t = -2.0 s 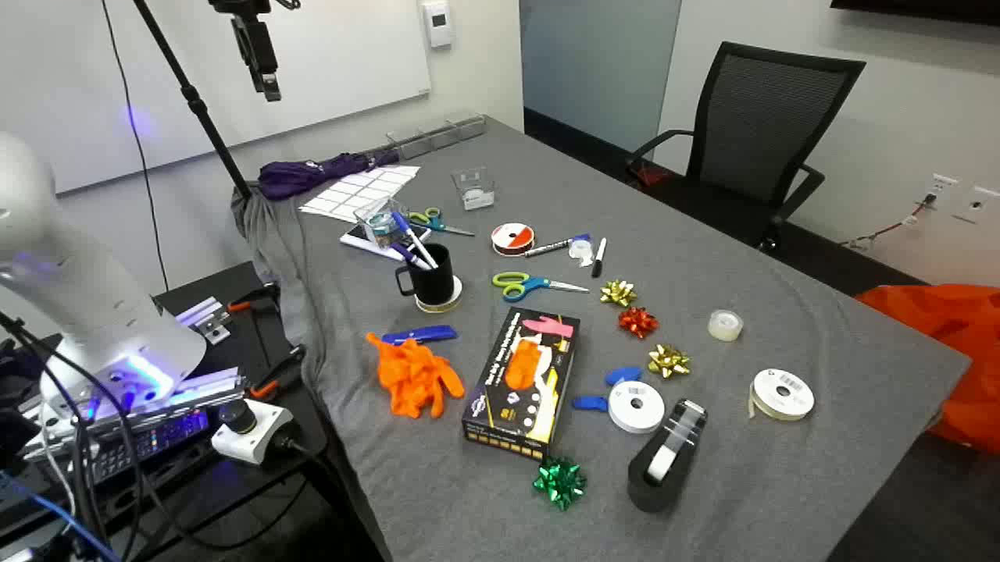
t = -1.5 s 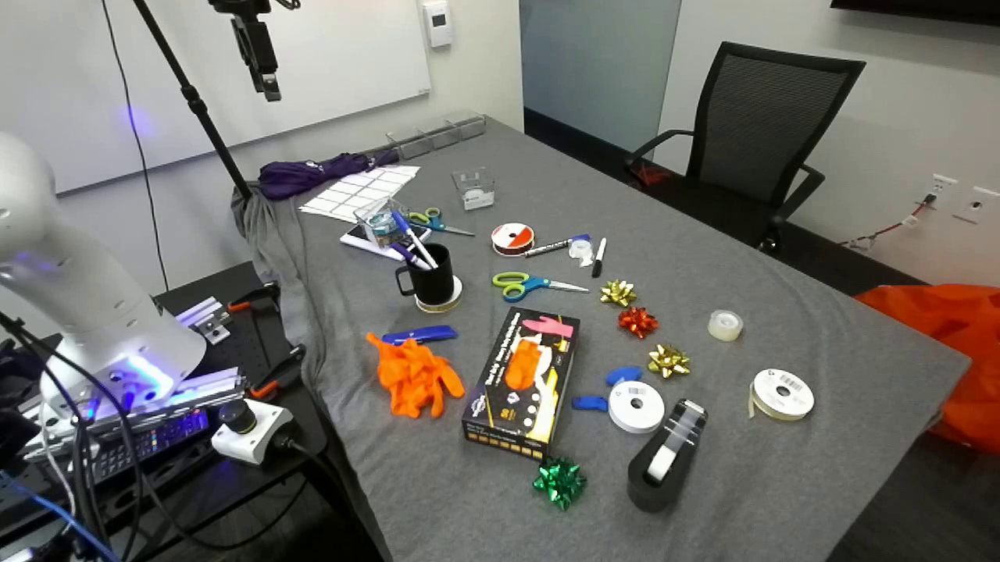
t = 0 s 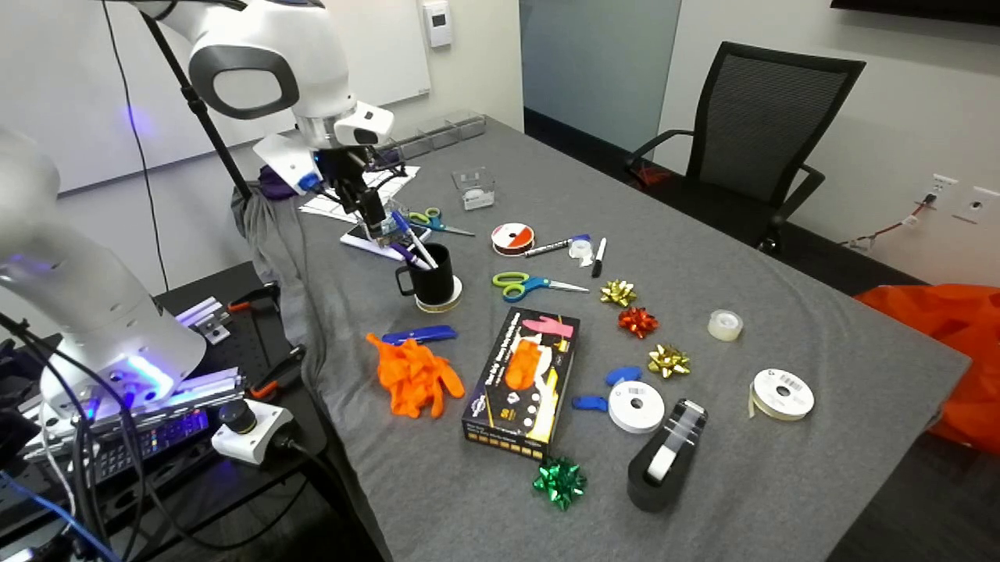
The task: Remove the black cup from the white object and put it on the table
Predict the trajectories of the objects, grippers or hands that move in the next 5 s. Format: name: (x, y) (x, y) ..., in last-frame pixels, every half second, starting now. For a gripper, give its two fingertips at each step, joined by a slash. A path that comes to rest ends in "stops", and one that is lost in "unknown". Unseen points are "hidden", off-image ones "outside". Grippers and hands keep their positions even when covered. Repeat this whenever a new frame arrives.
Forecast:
gripper: (378, 234)/(352, 213) (390, 243)/(368, 219) (393, 250)/(380, 224) (405, 264)/(394, 238) (406, 266)/(395, 241) (406, 269)/(394, 243) (406, 274)/(390, 250) (401, 290)/(384, 264) (399, 287)/(383, 259) (412, 297)/(398, 271) (419, 307)/(408, 286)

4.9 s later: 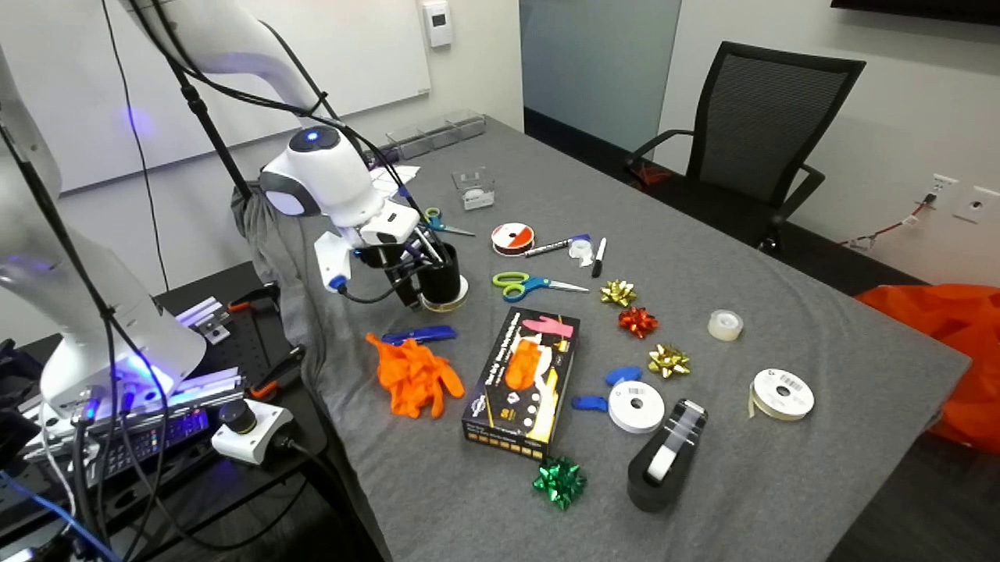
black cup with pens: (437, 273) (442, 270) (444, 269) (428, 267) (412, 265) (399, 266) (386, 270) stops
gripper: (418, 309)/(406, 286) (420, 300)/(414, 289) (420, 298)/(418, 293) (411, 300)/(409, 295) (387, 297)/(384, 292) (371, 288)/(368, 283) (369, 297)/(363, 290) (376, 303)/(358, 284) (379, 314)/(356, 293) (381, 302)/(357, 279) (390, 304)/(364, 282)

